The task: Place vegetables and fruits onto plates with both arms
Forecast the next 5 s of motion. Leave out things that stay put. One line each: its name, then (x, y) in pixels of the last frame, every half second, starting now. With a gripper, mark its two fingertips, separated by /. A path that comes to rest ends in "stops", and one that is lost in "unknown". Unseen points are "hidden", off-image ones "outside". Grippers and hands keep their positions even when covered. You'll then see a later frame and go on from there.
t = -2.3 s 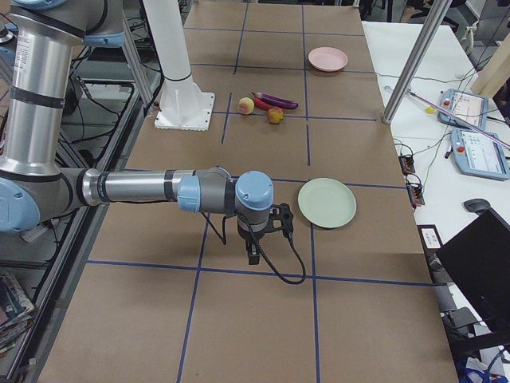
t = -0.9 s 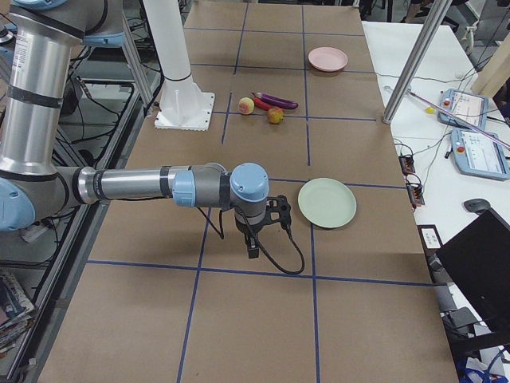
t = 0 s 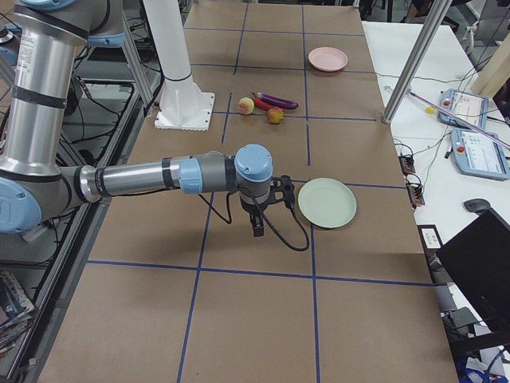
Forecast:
red-yellow pomegranate: (275, 116) hidden hidden hidden (275, 116) (276, 115) (277, 115) (298, 140) (314, 165) (320, 188) (326, 209)
left gripper (near arm): (258, 236)/(259, 230) (270, 195)/(271, 189) (274, 162)/(277, 156) (272, 136)/(277, 130) (270, 119)/(278, 113) (271, 121)/(278, 115) (273, 120)/(280, 114) (294, 146)/(299, 139) (311, 170)/(315, 162) (321, 190)/(322, 182) (330, 210)/(329, 200)
right gripper (far arm): outside outside outside outside outside outside outside outside (274, 30)/(280, 28) (268, 62)/(276, 58) (262, 91)/(271, 87)

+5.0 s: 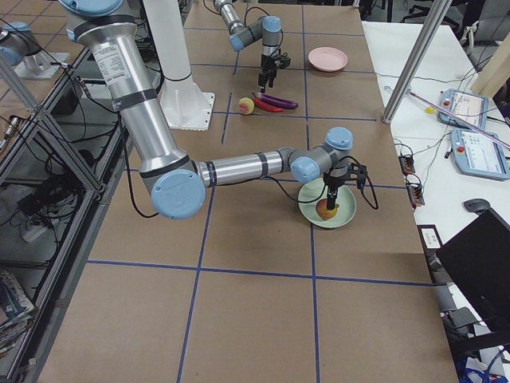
purple eggplant: (277, 101) (277, 101) (277, 101) (277, 101) (277, 101) (278, 101) (292, 86) (308, 66) (316, 52) (325, 39) (326, 44)
left gripper (near arm): (330, 210)/(329, 200) (328, 209)/(329, 199) (326, 207)/(329, 199) (325, 207)/(329, 198) (324, 205)/(328, 196) (323, 200)/(327, 192) (301, 171)/(305, 165) (274, 141)/(280, 136) (258, 125)/(266, 120) (242, 108)/(251, 104) (245, 110)/(255, 104)
right gripper (far arm): (262, 91)/(271, 87) (264, 94)/(273, 90) (266, 97)/(274, 93) (266, 98)/(274, 94) (266, 99)/(274, 95) (267, 100)/(275, 96) (281, 85)/(286, 82) (297, 66)/(301, 62) (308, 53)/(312, 49) (319, 40)/(322, 36) (322, 45)/(324, 41)

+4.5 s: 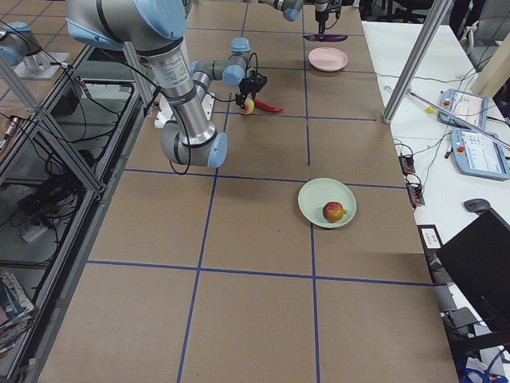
yellow-pink peach: (246, 105) (251, 107) (257, 110) (279, 137) (301, 163) (323, 190) stops
purple eggplant: (326, 37) (326, 45) (327, 53) stops
red chili pepper: (267, 106) (267, 106) (267, 106) (267, 106) (267, 106) (267, 106) (277, 97) (288, 87) (300, 77) (316, 68) (327, 61)
left gripper (near arm): (241, 107)/(250, 102) (246, 110)/(255, 105) (251, 113)/(260, 107) (277, 141)/(282, 134) (302, 169)/(305, 160) (327, 196)/(327, 186) (326, 190)/(326, 181) (322, 179)/(323, 171) (315, 171)/(318, 165) (305, 169)/(308, 164) (296, 171)/(299, 166)
right gripper (far arm): (320, 39)/(323, 35) (322, 46)/(324, 42) (323, 53)/(325, 49) (302, 70)/(306, 65) (280, 86)/(287, 81) (258, 103)/(268, 97) (267, 96)/(274, 92) (279, 87)/(284, 84) (293, 78)/(296, 74) (312, 66)/(314, 63) (322, 55)/(324, 51)

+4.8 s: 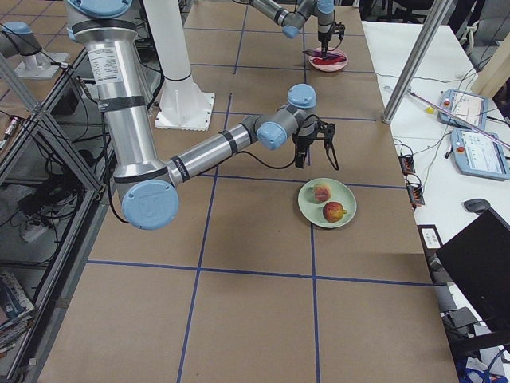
left gripper (near arm): (299, 168)/(302, 163) (291, 178)/(294, 173) (284, 189)/(286, 184) (276, 219)/(277, 212) (269, 247)/(269, 240) (268, 250)/(268, 243) (267, 253)/(268, 246) (266, 256)/(267, 249) stops
right gripper (far arm): (324, 59)/(325, 55) (318, 48)/(321, 44) (313, 37)/(316, 33) outside outside outside outside outside outside outside outside

